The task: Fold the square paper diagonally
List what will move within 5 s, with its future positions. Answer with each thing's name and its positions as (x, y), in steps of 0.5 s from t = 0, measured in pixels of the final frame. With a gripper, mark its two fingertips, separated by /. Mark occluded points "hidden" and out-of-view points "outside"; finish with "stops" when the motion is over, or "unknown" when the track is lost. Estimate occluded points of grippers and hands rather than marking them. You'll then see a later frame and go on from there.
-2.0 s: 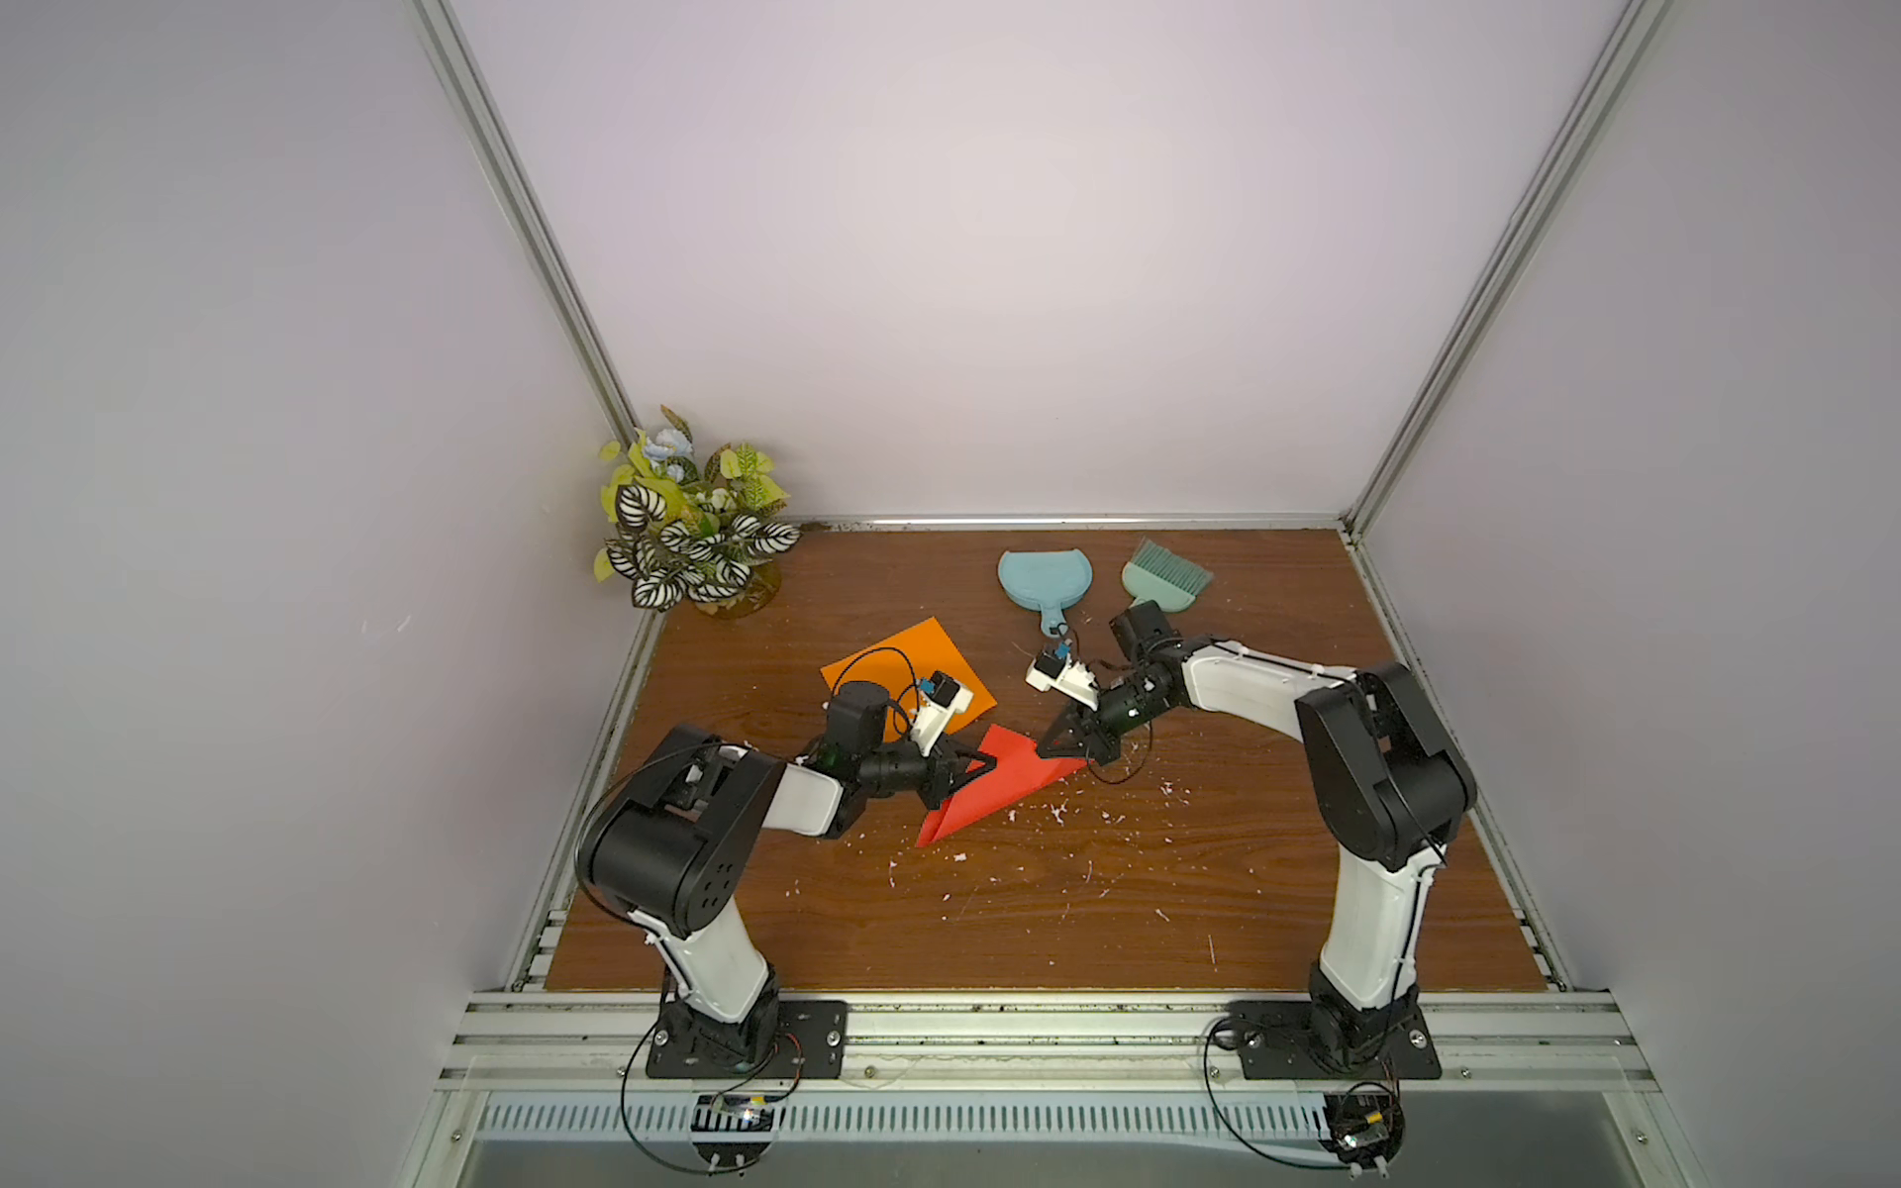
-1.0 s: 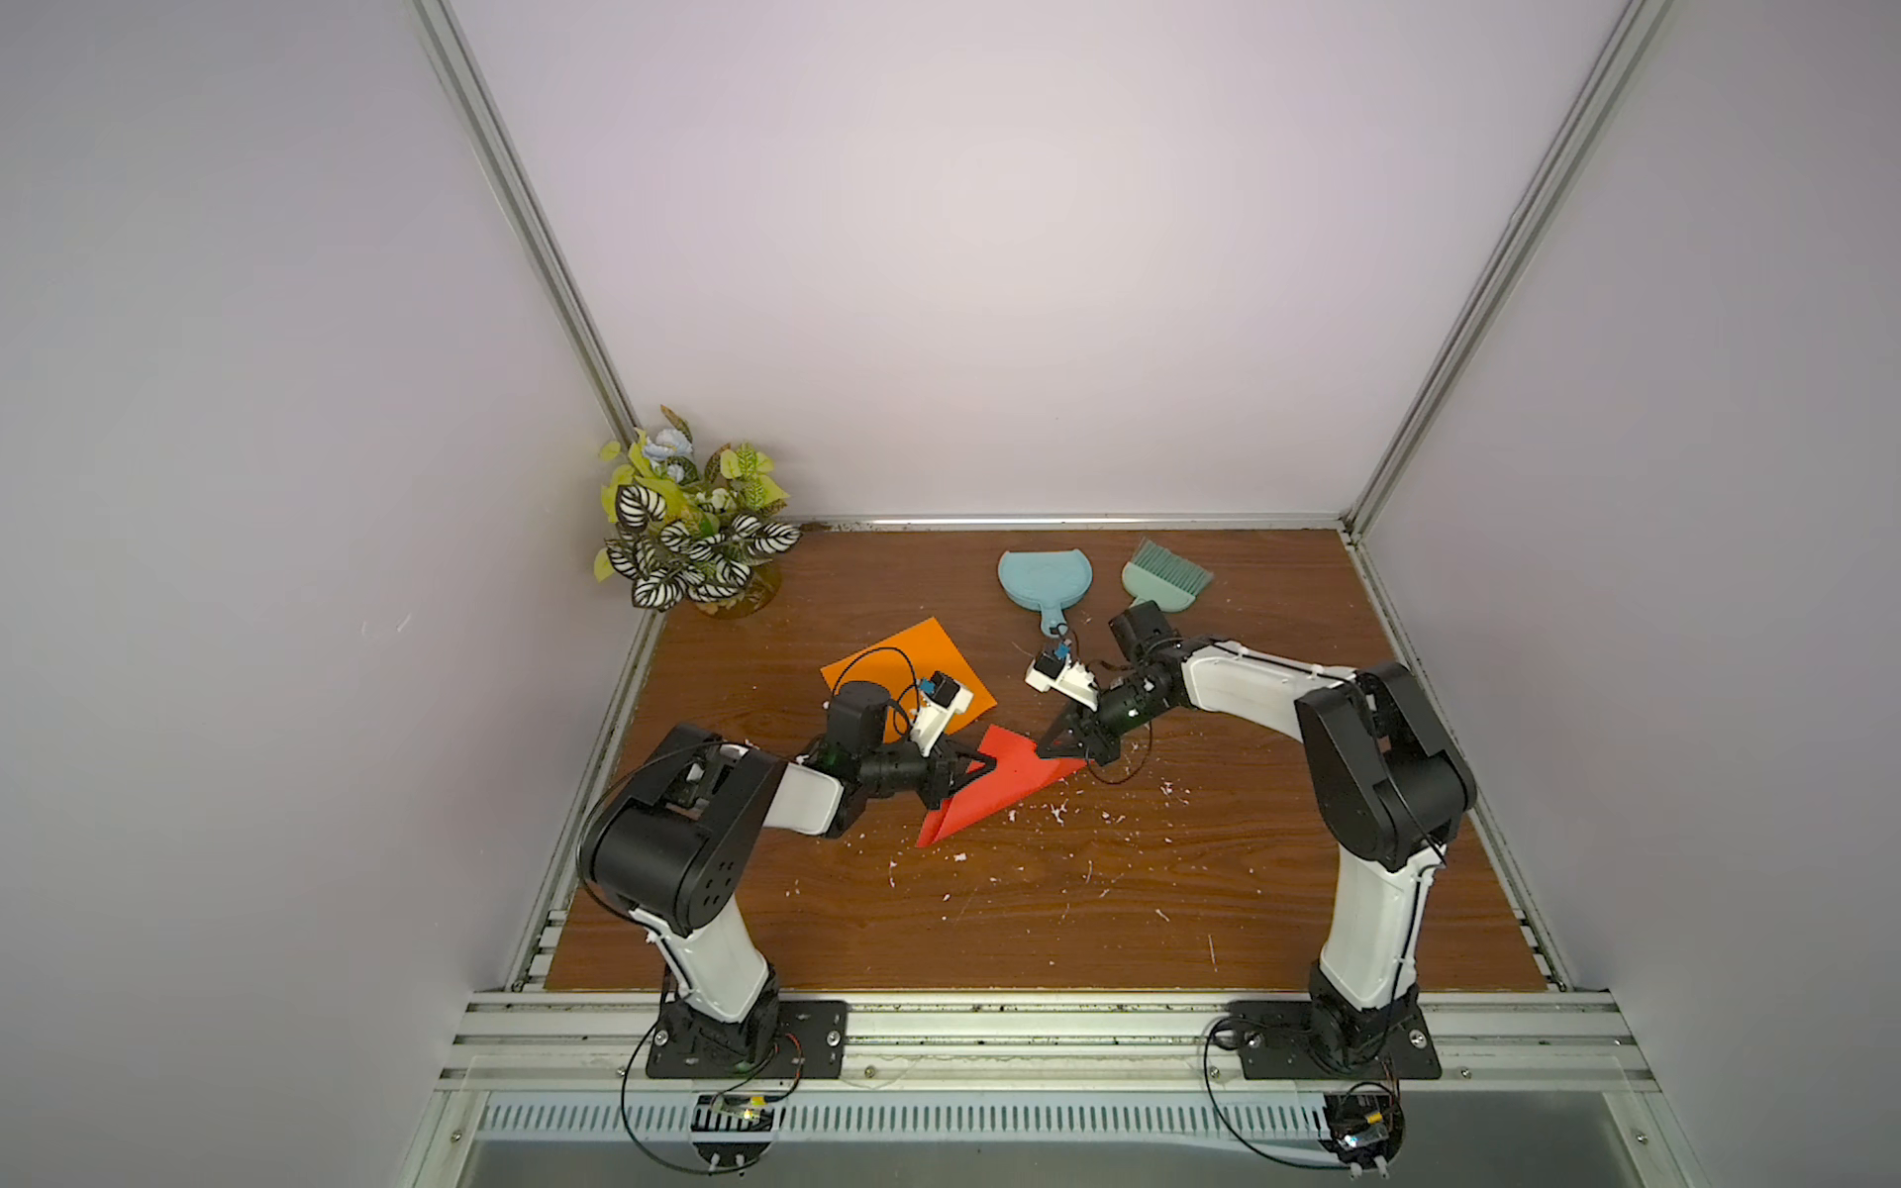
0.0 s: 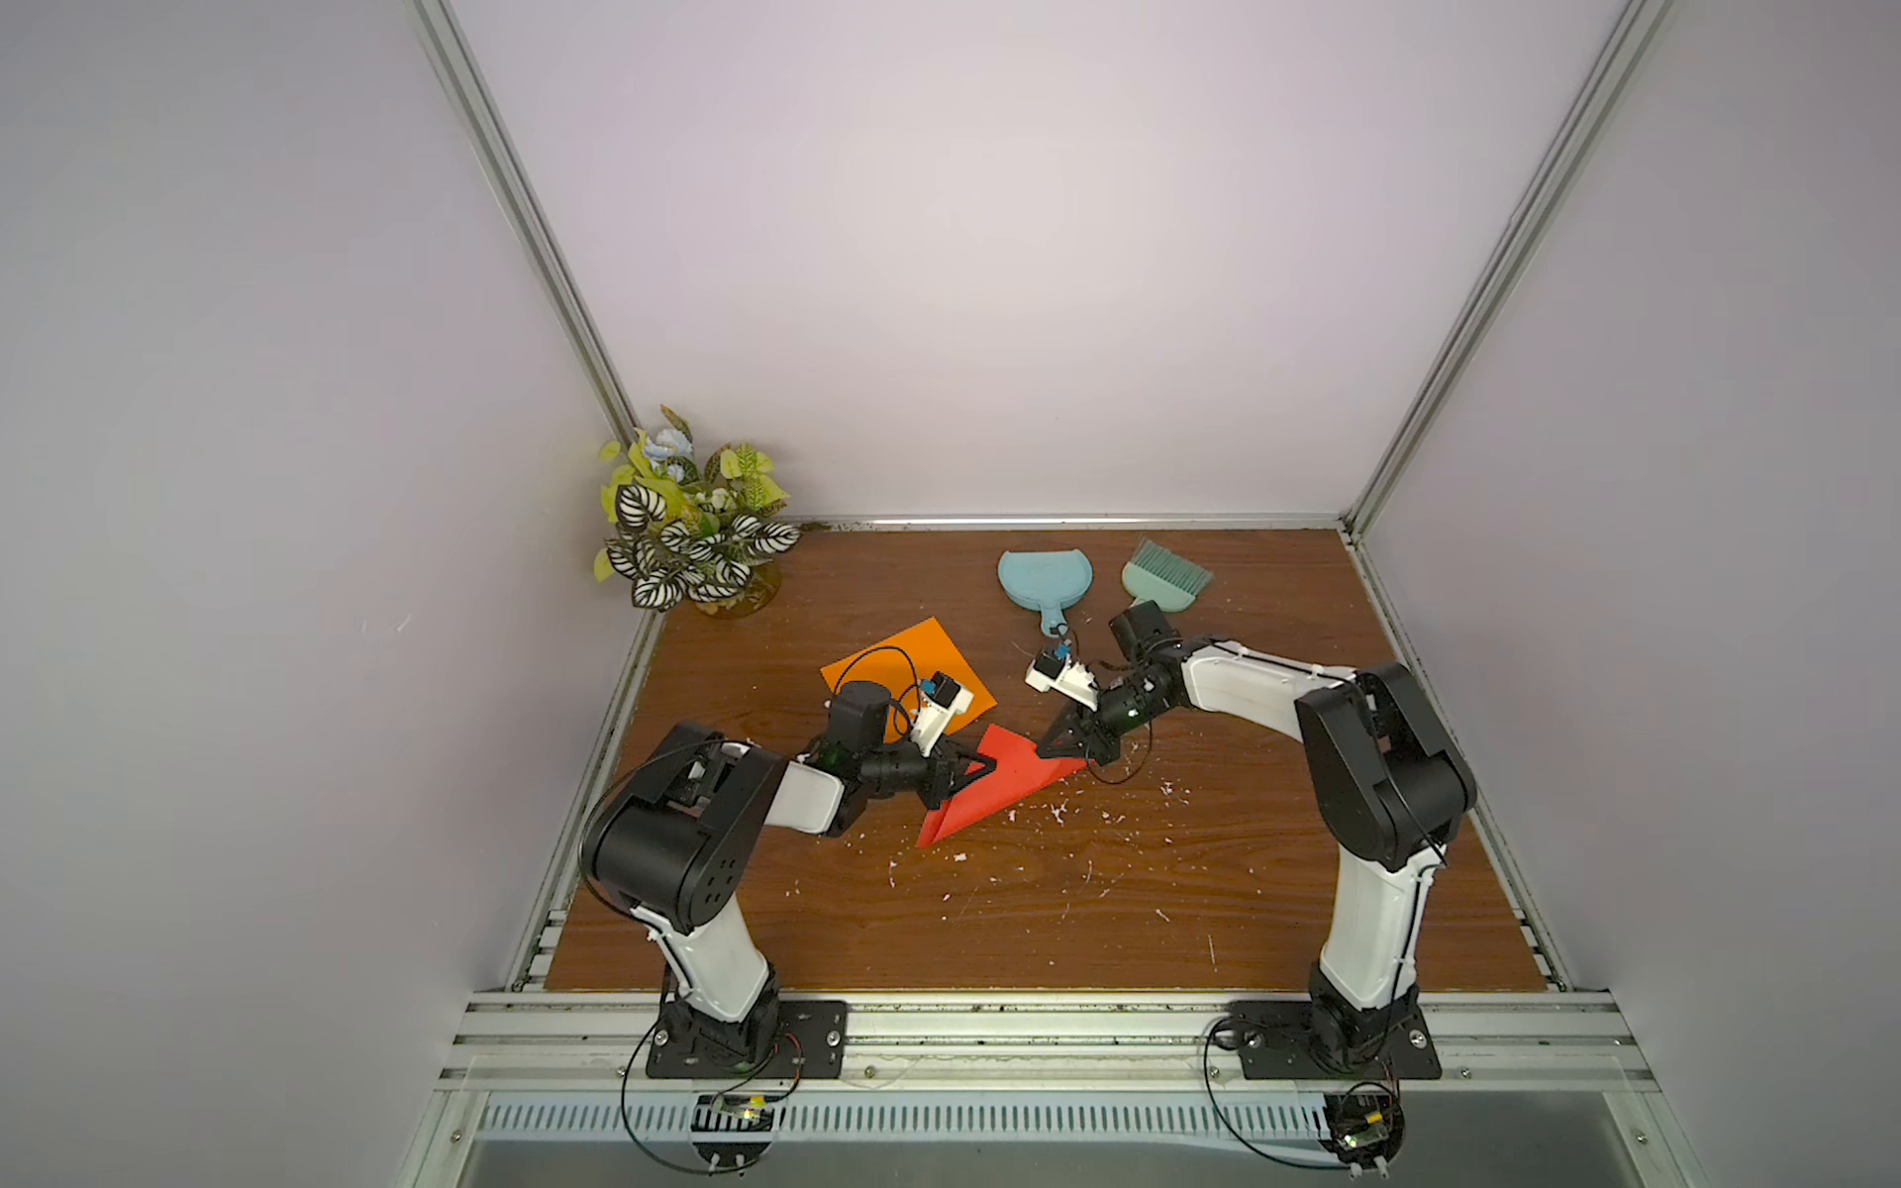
robot's right gripper: (1037, 749)/(1038, 748) (1037, 749)/(1038, 748) (1036, 751)/(1036, 749) (1036, 751)/(1036, 750) (1034, 753)/(1034, 751) (1034, 753)/(1034, 752) (1049, 719)/(1055, 689) (1018, 742)/(1018, 716) stops

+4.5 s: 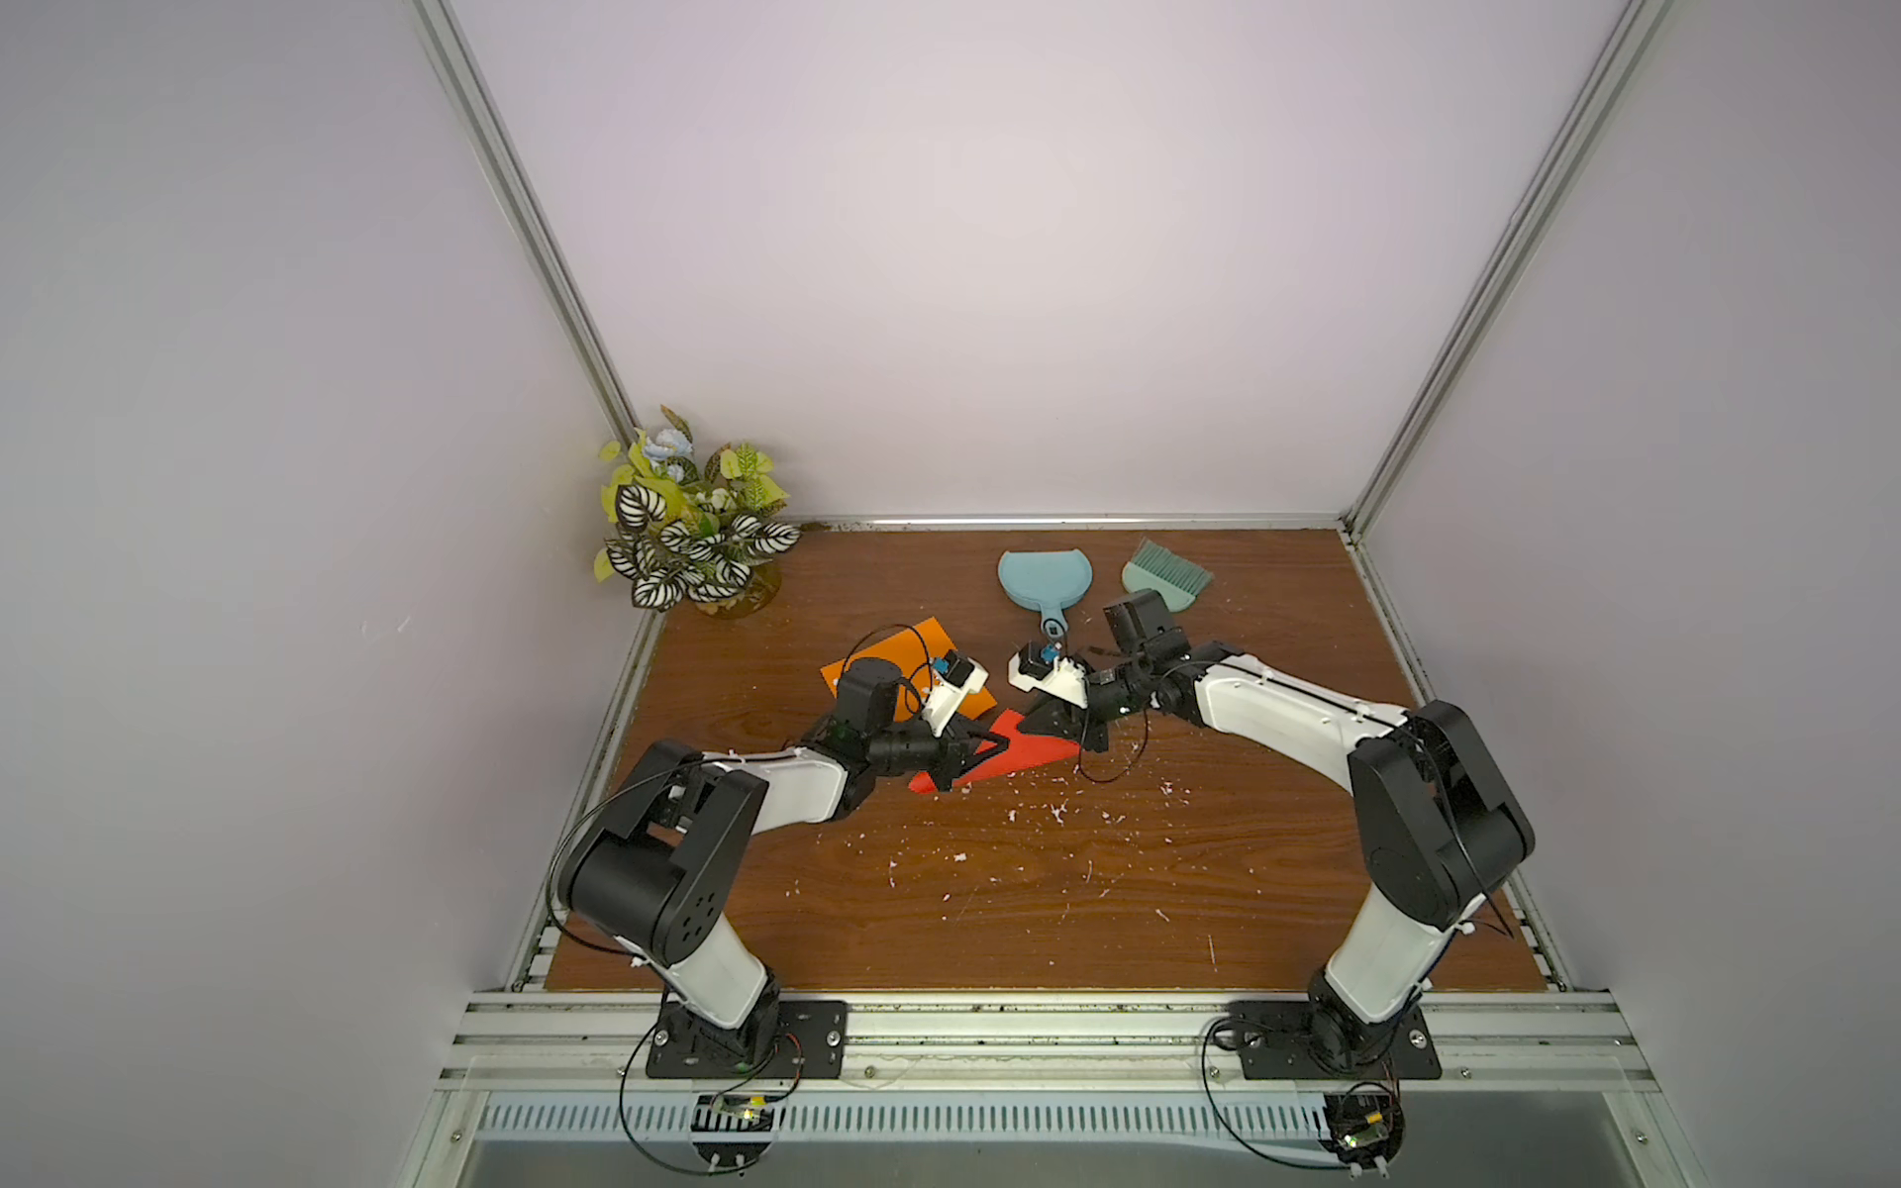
red square paper: (998, 751) (1015, 755) (1028, 757) (1030, 755) (1037, 750) (1035, 745) (1030, 745) (1028, 742) (1114, 738) (1108, 722) (1075, 707)
robot's left gripper: (1006, 742)/(1007, 742) (1007, 744)/(1007, 744) (983, 697)/(1005, 734) (1012, 683)/(1031, 729) (1021, 709)/(1028, 731) (1027, 714)/(1033, 732) (1028, 727)/(1033, 739) (1029, 726)/(1030, 726) (1110, 714)/(1110, 714) (1093, 697)/(1093, 697) (1053, 694)/(1053, 694)
robot's right gripper: (1018, 727)/(1018, 719) (1020, 727)/(1020, 726) (1029, 715)/(1029, 713) (1034, 723)/(1033, 721) (1038, 725)/(1037, 724) (1037, 722)/(1037, 720) (1035, 719)/(1034, 717) (1056, 685)/(1059, 649) (1193, 649)/(1231, 644) (1186, 682)/(1206, 688) (1105, 706)/(1114, 708)

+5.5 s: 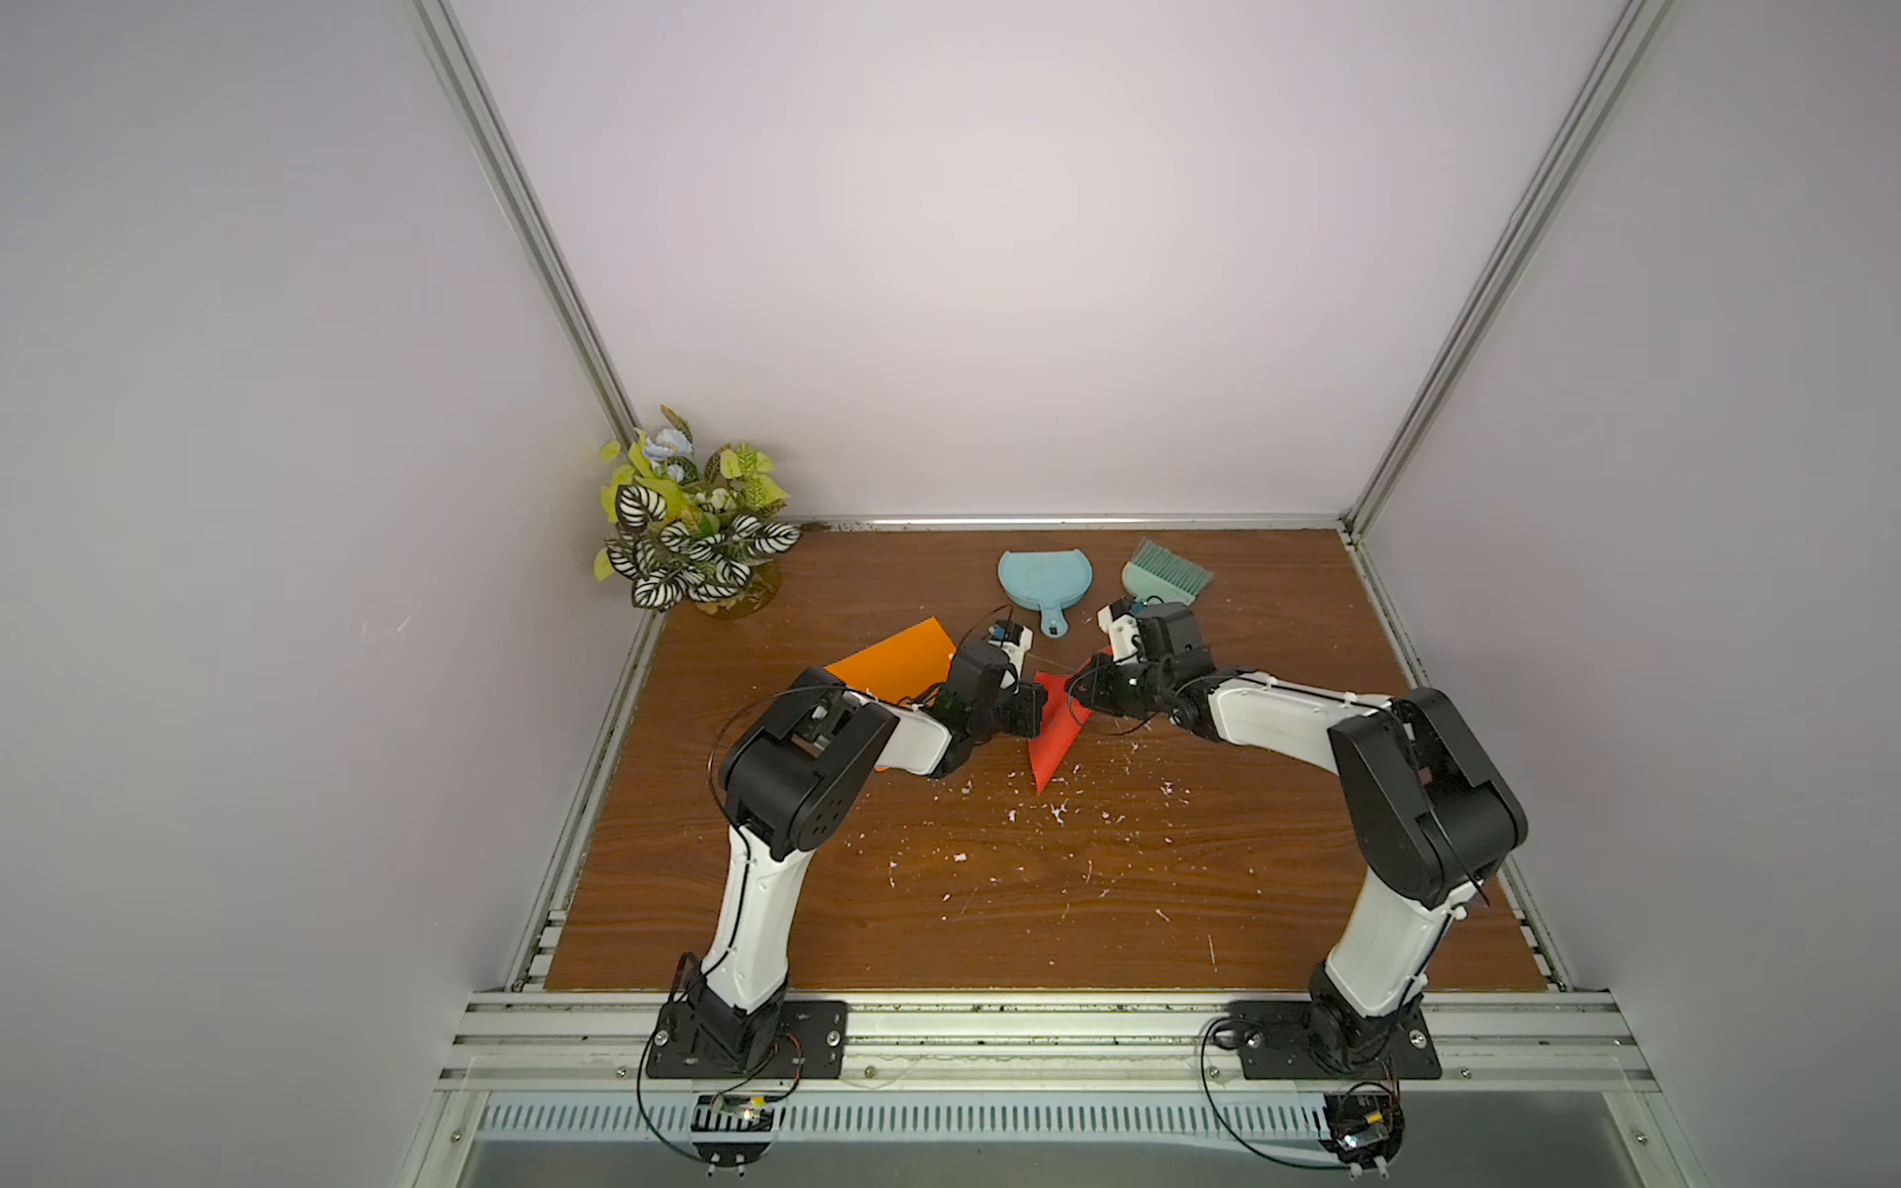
robot's right gripper: (1065, 684)/(1069, 685) (1064, 712)/(1067, 713) (1089, 725)/(1092, 725) (1100, 712)/(1102, 712) (1079, 728)/(1081, 729) (1088, 710)/(1090, 710) (1107, 687)/(1109, 688) (1119, 665)/(1121, 665) (1132, 649)/(1134, 650) (1168, 637)/(1171, 638) (1108, 698)/(1110, 700)

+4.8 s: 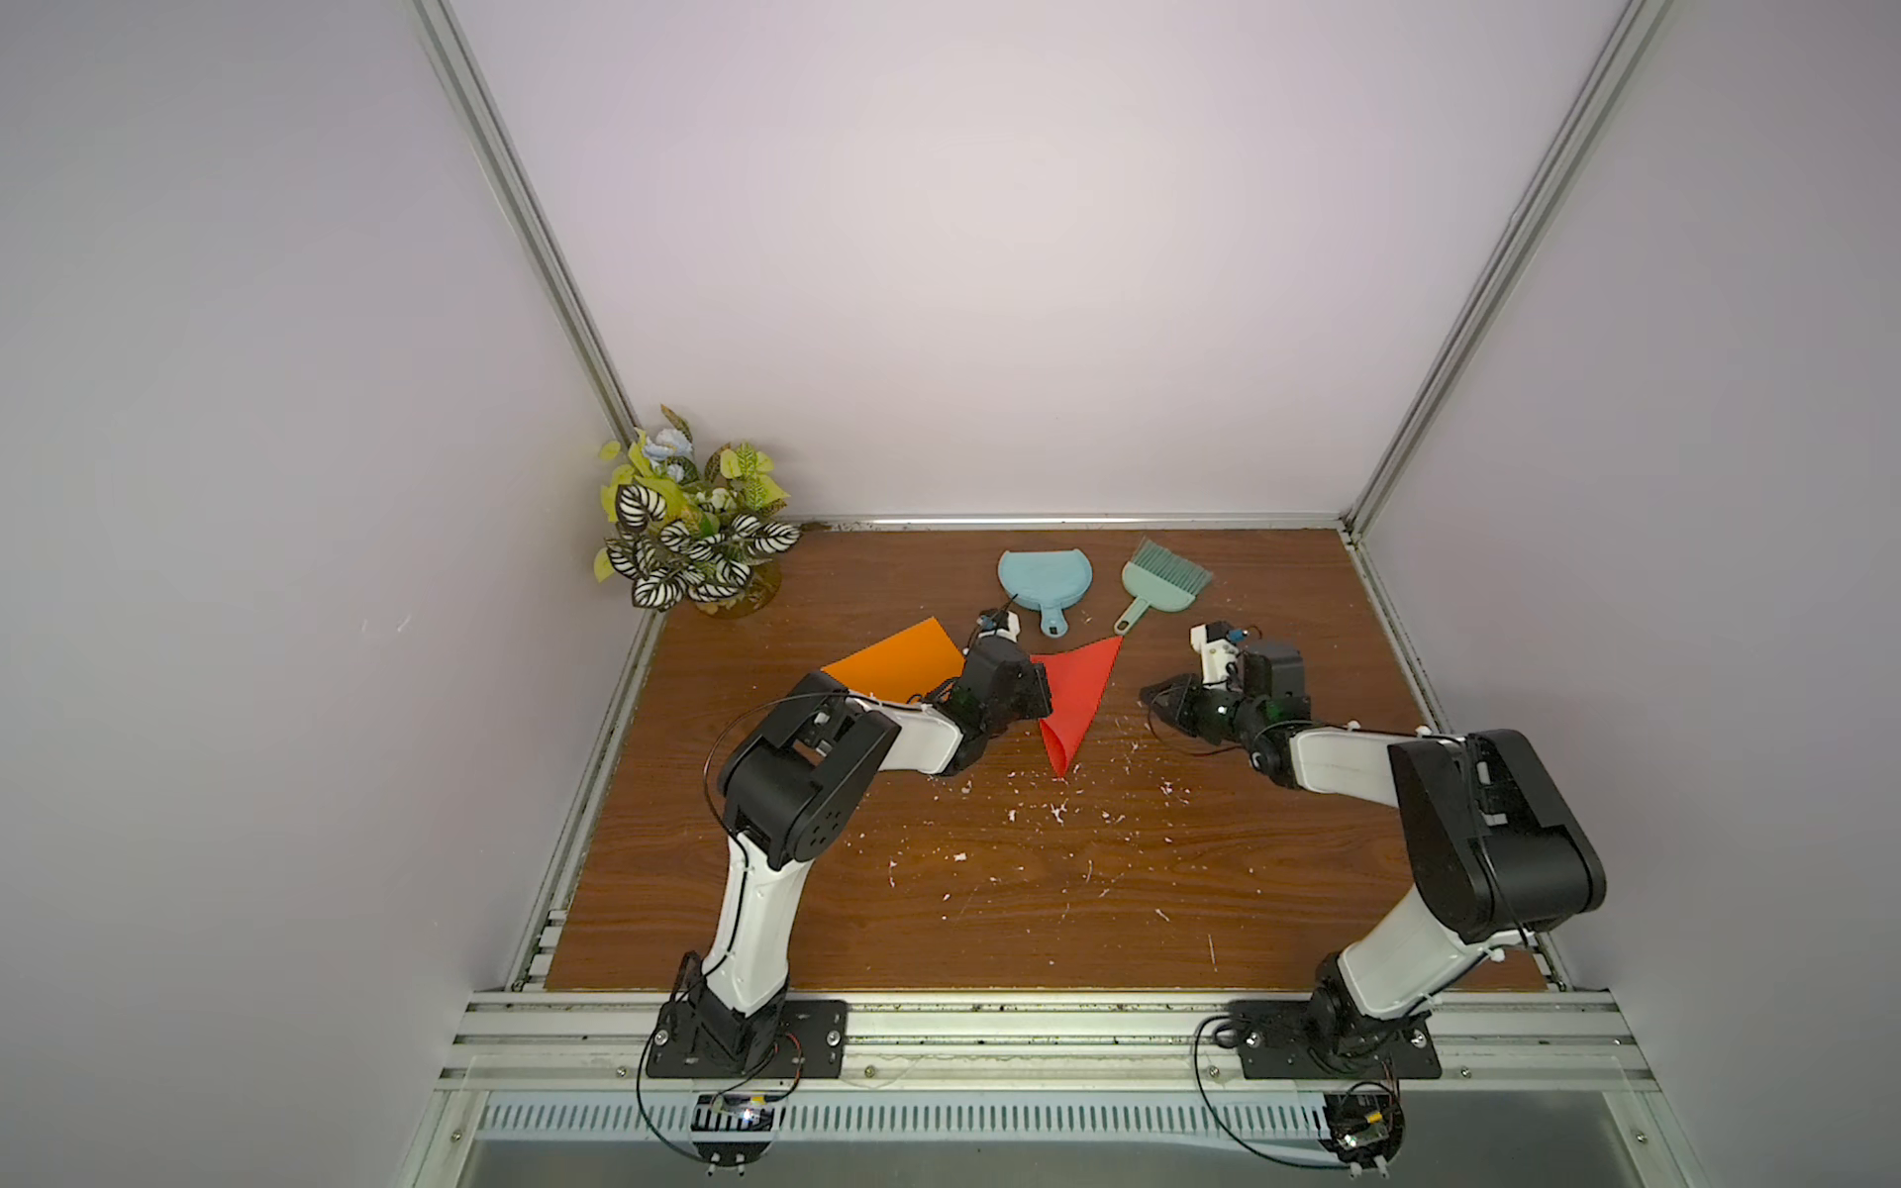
robot's right gripper: (1139, 691)/(1142, 693) (1090, 689)/(1093, 690) (1084, 712)/(1087, 713) (1084, 706)/(1086, 707) (1076, 723)/(1077, 723) (1078, 740)/(1080, 741) (1076, 754)/(1079, 754) (1077, 734)/(1080, 734) (1066, 728)/(1068, 729) (1061, 724)/(1064, 725) (1053, 741)/(1056, 741)

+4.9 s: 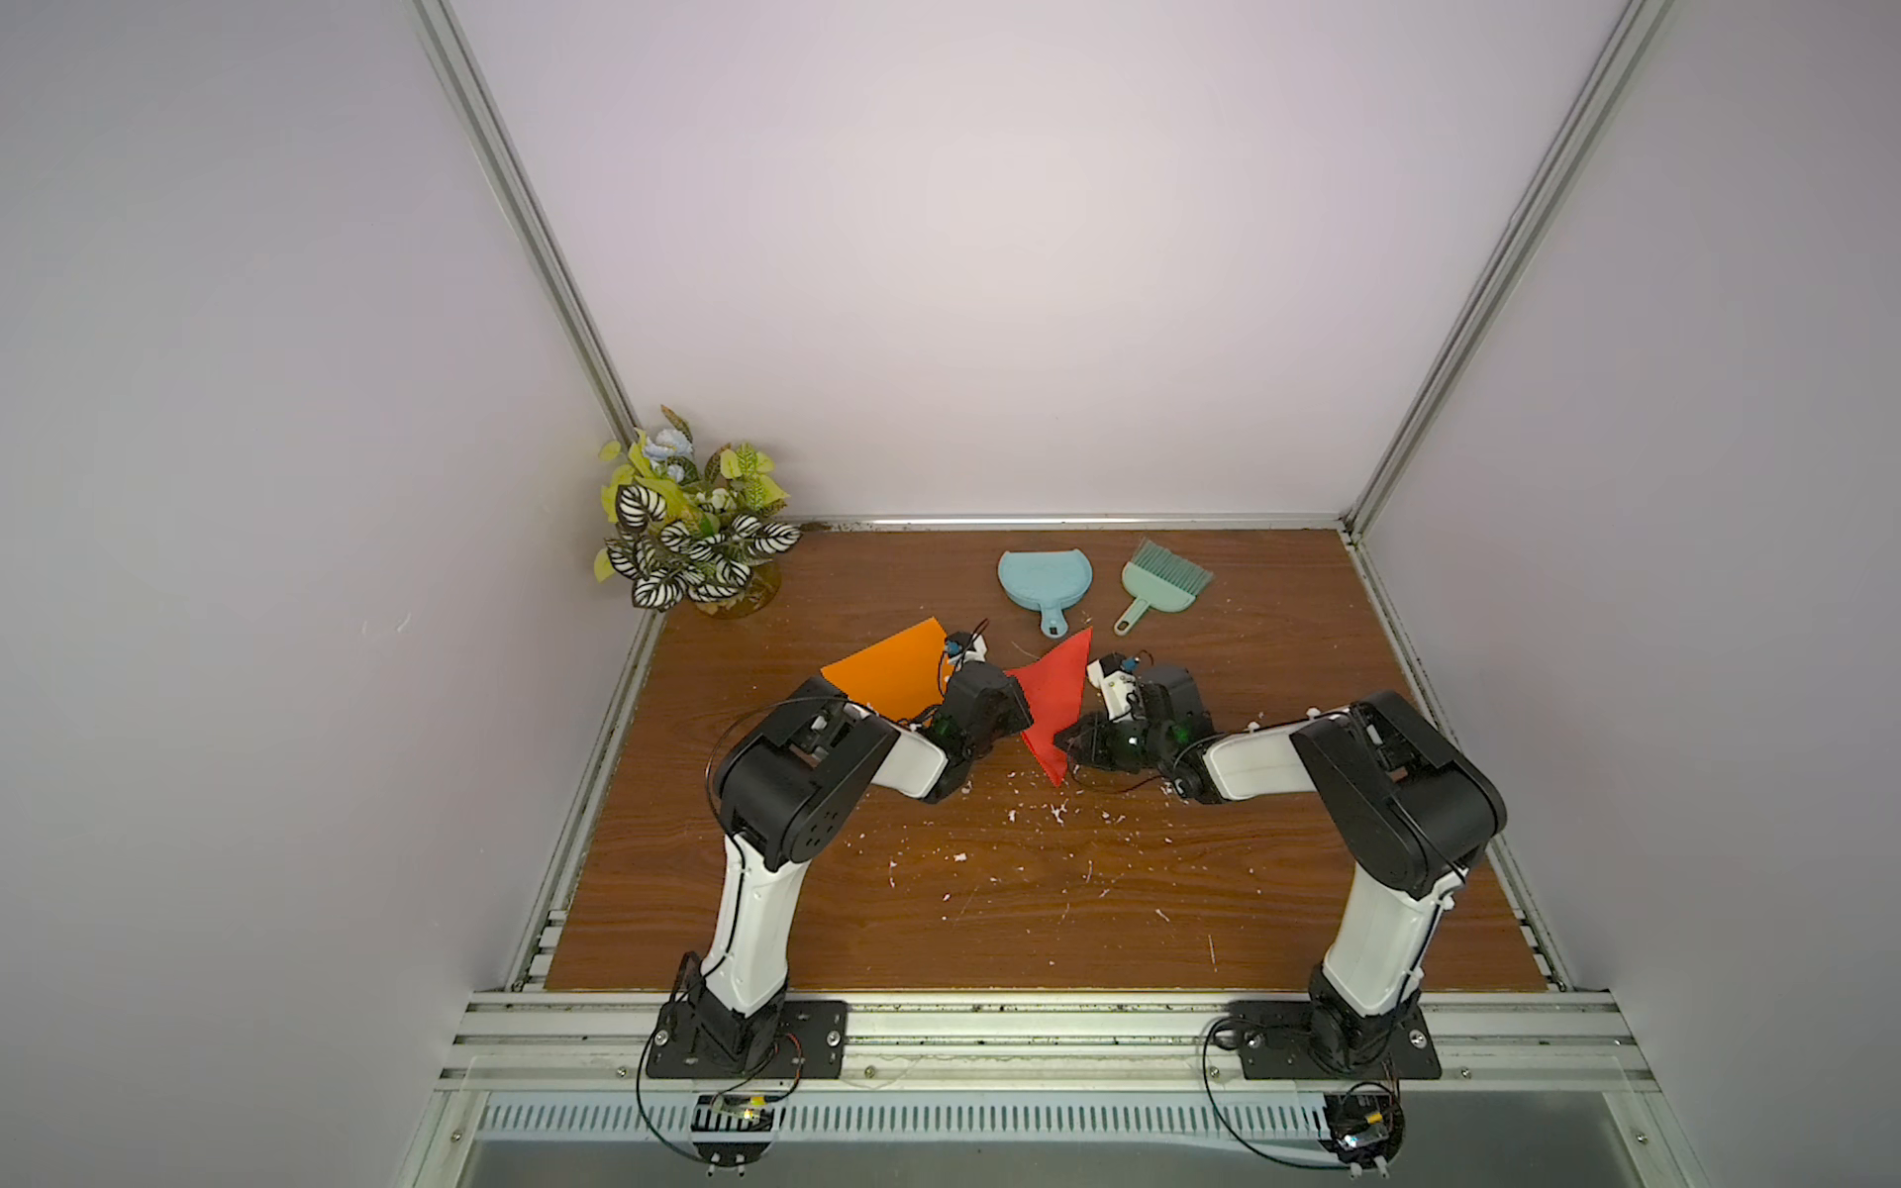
robot's right gripper: (1054, 740)/(1056, 741) (1054, 763)/(1057, 764) (1056, 783)/(1059, 783) (1059, 771)/(1063, 771) (1057, 731)/(1061, 731) (1057, 730)/(1061, 731) (1057, 730)/(1061, 731) (1054, 724)/(1059, 725) (1050, 722)/(1054, 723) (1042, 747)/(1046, 748) (1034, 772)/(1038, 772)

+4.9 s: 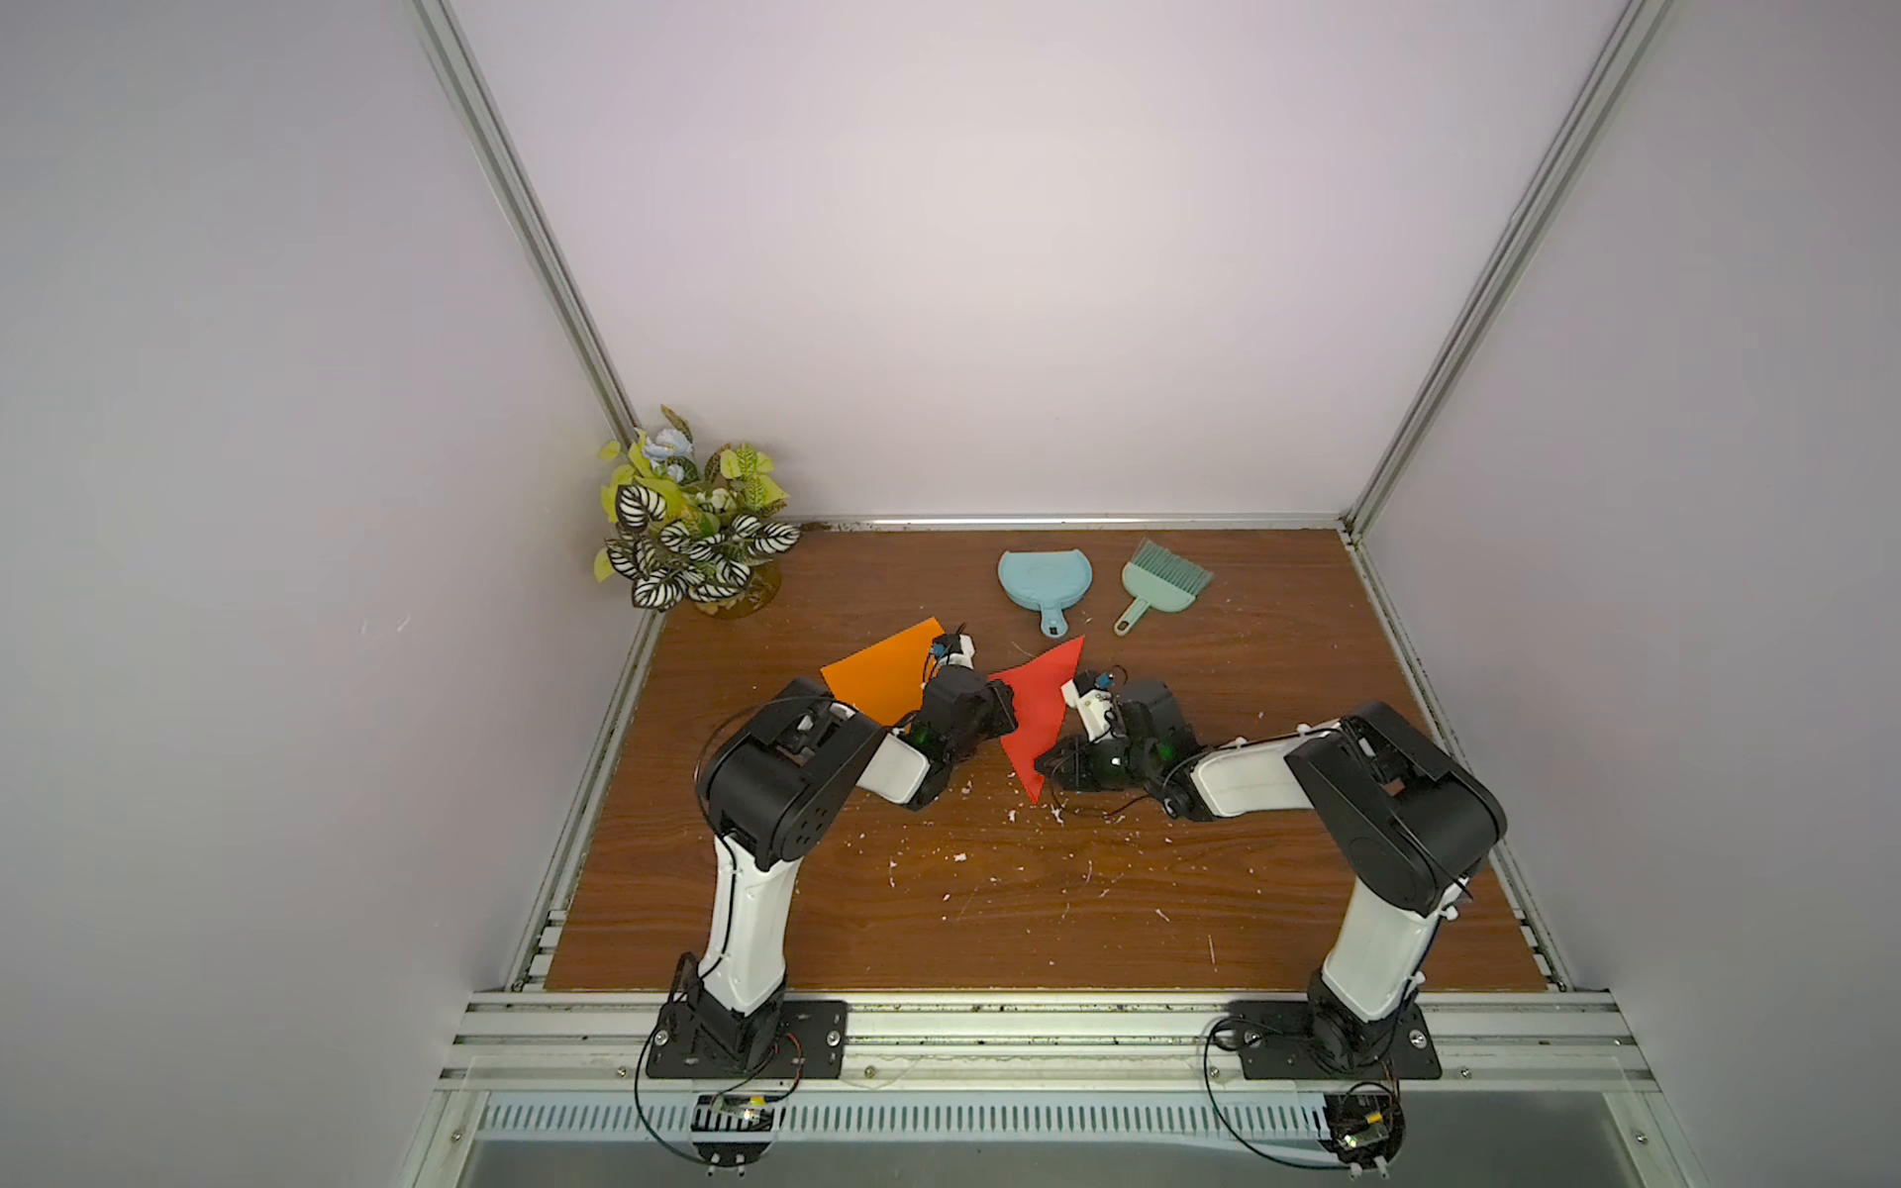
red square paper: (1037, 707) (1034, 707) (1034, 704) (1099, 686) (1131, 666) stops
robot's left gripper: (1009, 690)/(1009, 690) (1008, 690)/(1009, 689) (1010, 690)/(1010, 690) (1084, 655)/(1085, 655) (1111, 642)/(1111, 642) (1103, 646)/(1125, 644) (986, 588)/(1034, 584) (794, 628)/(839, 604) (794, 671)/(835, 645) stops
robot's right gripper: (1034, 765)/(1038, 765) (1029, 787)/(1032, 786) (1034, 802)/(1038, 801) (1166, 669)/(1187, 671) (1202, 671)/(1227, 676) (1191, 675)/(1219, 682) (1153, 665)/(1179, 669) (1021, 668)/(1056, 658) (992, 706)/(1026, 704) (975, 691)/(1003, 702) (971, 685)/(991, 700)

